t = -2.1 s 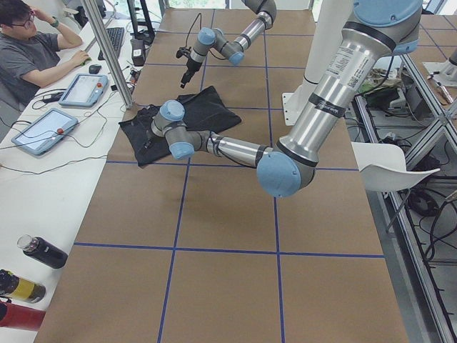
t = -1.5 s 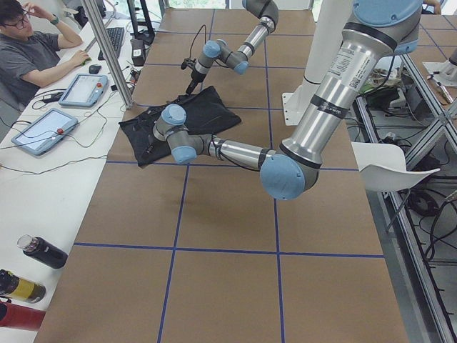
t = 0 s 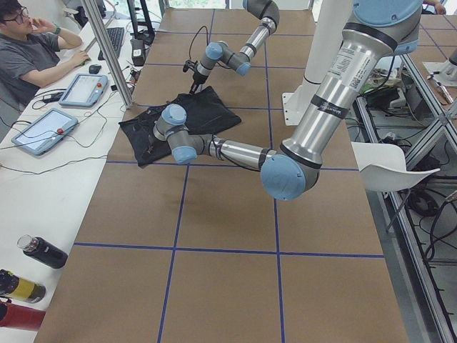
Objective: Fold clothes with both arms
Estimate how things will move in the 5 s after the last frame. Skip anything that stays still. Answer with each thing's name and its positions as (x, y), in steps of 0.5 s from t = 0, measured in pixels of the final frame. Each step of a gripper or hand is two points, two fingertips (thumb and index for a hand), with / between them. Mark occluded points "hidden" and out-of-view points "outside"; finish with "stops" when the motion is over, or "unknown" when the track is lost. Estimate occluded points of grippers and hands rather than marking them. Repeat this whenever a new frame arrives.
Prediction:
black garment: (180, 123) (191, 119) (201, 116) (205, 114) stops
robot's left gripper: (145, 157)/(155, 143) (146, 157)/(156, 143) (148, 155)/(159, 141) (149, 153)/(159, 139) (152, 151)/(162, 137) stops
robot's right gripper: (190, 97)/(190, 97) (203, 94)/(203, 93) (223, 92)/(223, 92) (232, 91)/(232, 90) (227, 88)/(228, 83) (223, 95)/(224, 84) (227, 97)/(227, 84) (231, 99)/(230, 87) (233, 98)/(231, 87) (229, 90)/(227, 80) (227, 79)/(225, 70)

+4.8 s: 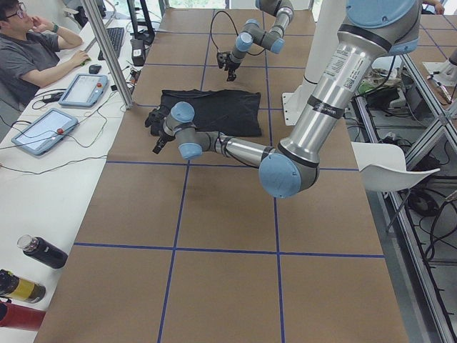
robot's left gripper: (156, 151)/(165, 137) (156, 151)/(165, 137) (158, 150)/(167, 136) (158, 150)/(168, 136) (159, 150)/(168, 136) (160, 147)/(169, 133) (180, 137)/(187, 122) (216, 137)/(221, 121) (237, 135)/(241, 120) (249, 138)/(252, 124) (252, 137)/(254, 128)
robot's right gripper: (228, 81)/(226, 71) (219, 81)/(217, 69) (208, 95)/(208, 83) (208, 97)/(208, 84) (203, 88)/(203, 76) (203, 79)/(202, 67) (208, 70)/(209, 61) (218, 68)/(219, 60) (221, 66)/(222, 59) stops

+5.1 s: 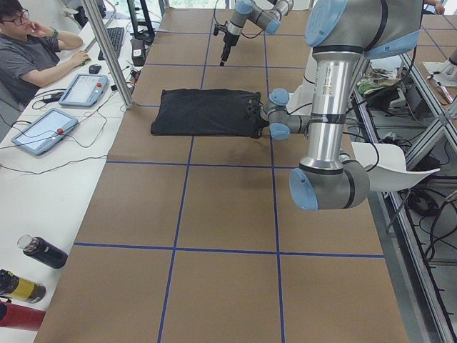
robot's left gripper: (253, 137)/(254, 128) (254, 134)/(256, 125) (254, 135)/(256, 126) (255, 136)/(256, 128) (256, 132)/(256, 131) (256, 130)/(256, 130) stops
robot's right gripper: (221, 66)/(222, 59) (221, 66)/(222, 59) (222, 66)/(222, 59) (222, 66)/(223, 59) (222, 66)/(223, 59) (225, 70)/(227, 63) (241, 84)/(244, 78) (246, 97)/(250, 89) (245, 99)/(249, 92) (244, 100)/(248, 94) (243, 101)/(247, 95)

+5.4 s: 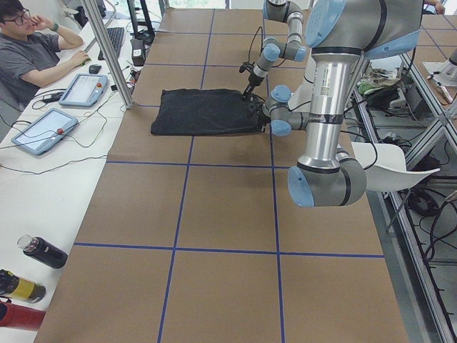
black garment: (207, 113) (207, 113) (208, 112) (216, 109) (225, 106) (225, 105) (219, 105) (214, 107) (212, 107) stops
robot's left gripper: (257, 128)/(257, 128) (257, 127)/(257, 127) (260, 120)/(260, 120) (263, 108)/(263, 108) (267, 97)/(267, 97) (257, 97)/(257, 96) (234, 95)/(234, 95) (211, 101)/(211, 101) (201, 107)/(201, 107) (198, 111)/(198, 111) (194, 116)/(194, 116)
robot's right gripper: (243, 100)/(245, 98) (243, 100)/(243, 99) (237, 94)/(237, 94) (245, 80)/(246, 80) (263, 71)/(263, 71) (251, 71)/(251, 71) (236, 70)/(236, 70) (221, 70)/(221, 70) (207, 80)/(207, 80) (199, 84)/(200, 84) (196, 87)/(196, 86)

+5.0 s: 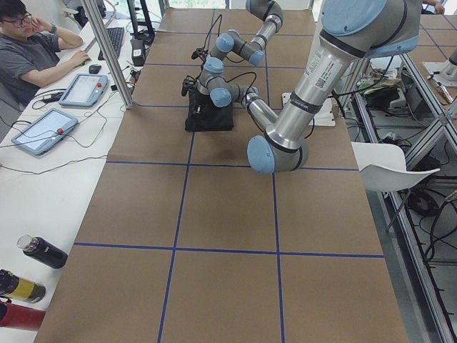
hand on the left: (33, 26)/(25, 21) (33, 26)/(26, 21) (34, 26)/(26, 21) (34, 26)/(25, 21) (52, 36)/(49, 33) (79, 50)/(84, 51) (84, 55)/(91, 56) (82, 55)/(88, 57) stops
robot's left gripper: (194, 116)/(195, 116) (193, 119)/(193, 119) (186, 118)/(188, 112) (175, 124)/(184, 113) (175, 129)/(184, 116) (175, 128)/(184, 116) (175, 127)/(184, 115) (177, 127)/(186, 114) (184, 125)/(191, 111) (203, 118)/(205, 108) (210, 110)/(210, 109)
robot's right gripper: (196, 87)/(197, 86) (194, 86)/(194, 86) (187, 84)/(191, 80) (190, 87)/(197, 80) (207, 97)/(210, 92) (209, 98)/(209, 98) (190, 92)/(190, 92) (170, 85)/(170, 85) (169, 80)/(170, 79) (180, 70)/(183, 63) (182, 66)/(185, 58)

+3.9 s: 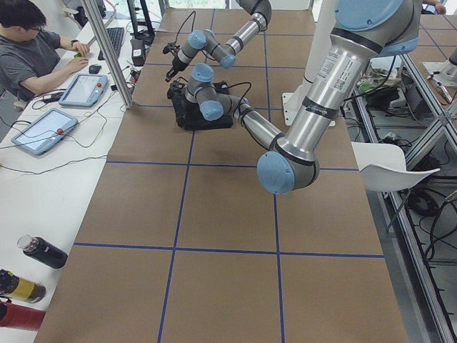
robot's left gripper: (181, 126)/(188, 112) (198, 120)/(202, 108) (210, 111)/(210, 109) (205, 111)/(205, 111) (188, 115)/(188, 115) (162, 124)/(162, 124) (163, 126)/(165, 123) (163, 135)/(173, 123) (152, 168)/(168, 156) (159, 207)/(176, 190) (177, 231)/(191, 209)
robot's right gripper: (167, 81)/(168, 81) (177, 73)/(181, 67) (182, 67)/(185, 59) (183, 63)/(186, 54) (184, 62)/(186, 54) (184, 62)/(186, 53) (187, 56)/(189, 48) (198, 38)/(198, 31) (213, 16)/(211, 10) (230, 5)/outside (238, 6)/outside

